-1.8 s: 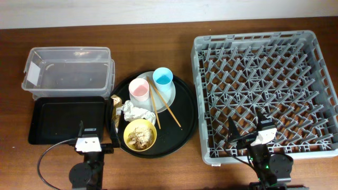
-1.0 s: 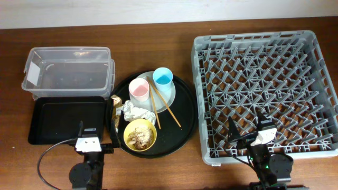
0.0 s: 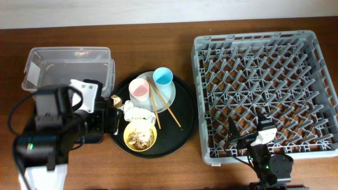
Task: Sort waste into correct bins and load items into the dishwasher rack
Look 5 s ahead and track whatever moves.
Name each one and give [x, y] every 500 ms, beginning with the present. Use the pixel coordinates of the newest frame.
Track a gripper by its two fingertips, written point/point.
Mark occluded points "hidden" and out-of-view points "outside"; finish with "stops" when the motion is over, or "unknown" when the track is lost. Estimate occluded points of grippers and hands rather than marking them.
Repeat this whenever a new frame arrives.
brown and gold snack wrapper: [116, 113] [116, 113] hidden hidden hidden hidden hidden hidden [76, 87] stops
robot's left gripper: [90, 107]/[120, 111] [109, 126]/[125, 123] [108, 122]/[125, 121] [116, 121]/[124, 120] [116, 120]/[121, 120] [108, 83]/[108, 83] [71, 75]/[78, 72] [100, 111]/[103, 110] [120, 128]/[130, 124] [121, 114]/[136, 112] [127, 116]/[133, 115]

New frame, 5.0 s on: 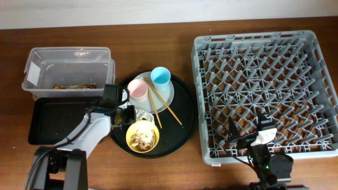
crumpled white napkin: [137, 114] [116, 94] [100, 82] [88, 75] stops
yellow bowl: [143, 136] [143, 136] [143, 136] [143, 136] [143, 136] [143, 136] [138, 133] [114, 119] [96, 113] [79, 107] [84, 105]
rice and food scraps: [143, 139] [143, 139] [143, 139] [143, 139] hidden hidden hidden [114, 124] [95, 125] [76, 127] [65, 127]
robot's left gripper: [127, 116]/[133, 115] [126, 101]/[126, 101] [74, 73]/[74, 73] [77, 72]/[92, 65] [151, 141]/[155, 142] [156, 139]/[162, 140] [157, 140]/[157, 140] [119, 112]/[119, 112] [58, 107]/[58, 107] [63, 102]/[63, 102] [69, 102]/[69, 102]

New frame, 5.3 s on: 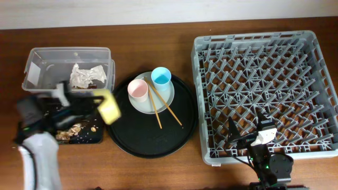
yellow bowl: [107, 106] [137, 133] stops
pink cup: [138, 90] [138, 90] [138, 90] [138, 90] [138, 90] [138, 90] [138, 90] [190, 58] [195, 57] [202, 59] [208, 63]
robot's left gripper: [102, 98]/[102, 98] [153, 132]/[153, 132] [140, 131]/[155, 131] [60, 105]/[76, 85] stops
robot's right gripper: [231, 117]/[257, 112] [231, 118]/[257, 112] [231, 118]/[257, 112] [222, 123]/[247, 112] [166, 83]/[177, 80] [135, 106]/[139, 103] [130, 97]/[132, 94] [161, 55]/[162, 55] [208, 56]/[208, 56] [213, 68]/[214, 68] [169, 75]/[174, 71]

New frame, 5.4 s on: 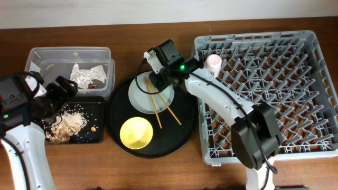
blue cup: hidden hidden [201, 73] [203, 81] [208, 84] [212, 87] [214, 89] stops
wooden chopstick: [163, 101] [163, 101] [163, 101] [163, 101] [163, 101] [163, 101] [163, 101] [163, 101] [160, 88] [235, 81] [231, 83]
robot's right gripper: [153, 80]/[158, 75] [158, 80]/[158, 80] [199, 86]/[199, 86] [210, 97]/[213, 96] [246, 81]/[252, 80] [177, 112]/[182, 109] [172, 115]/[180, 110] [173, 118]/[180, 112] [174, 105]/[174, 104] [239, 96]/[239, 96] [226, 91]/[231, 90]

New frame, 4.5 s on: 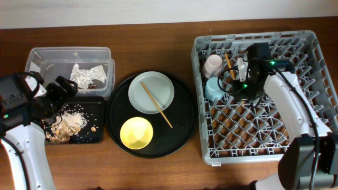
yellow bowl: [136, 133] [136, 133] [136, 133] [136, 133] [136, 133] [136, 133] [136, 133] [136, 133] [151, 125] [188, 103] [208, 105]
wooden chopstick: [235, 81] [231, 83] [228, 84] [227, 84] [227, 84] [227, 84] [227, 84] [227, 84] [227, 84] hidden [227, 84]
wooden chopstick: [156, 105] [157, 104] [157, 104] [179, 92] [206, 76] [242, 76] [239, 79] [236, 85] stops
robot's right gripper: [239, 96]/[239, 96] [226, 91]/[231, 90] [166, 114]/[171, 111] [164, 121]/[168, 118] [167, 119]/[168, 119] [244, 97]/[244, 97] [238, 97]/[245, 97] [175, 114]/[188, 108] [127, 150]/[129, 145] [150, 124]/[150, 124] [220, 104]/[220, 104]

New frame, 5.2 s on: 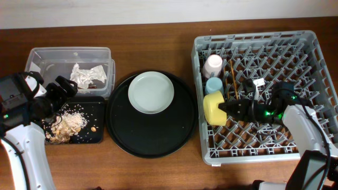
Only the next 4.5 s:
yellow bowl: [214, 108] [221, 116] [226, 122] stops
light grey plate: [151, 92] [151, 92] [151, 94] [149, 101] [198, 79] [243, 58] hidden hidden [240, 66] [240, 66]
robot's right gripper: [220, 106]/[220, 106] [258, 95]/[260, 99] [172, 90]/[184, 84] [167, 92]/[172, 90] [295, 39]/[295, 39] [243, 57]/[254, 51] [190, 62]/[216, 51] [223, 64]/[260, 48] [267, 110]/[302, 108] [235, 115]/[262, 113]

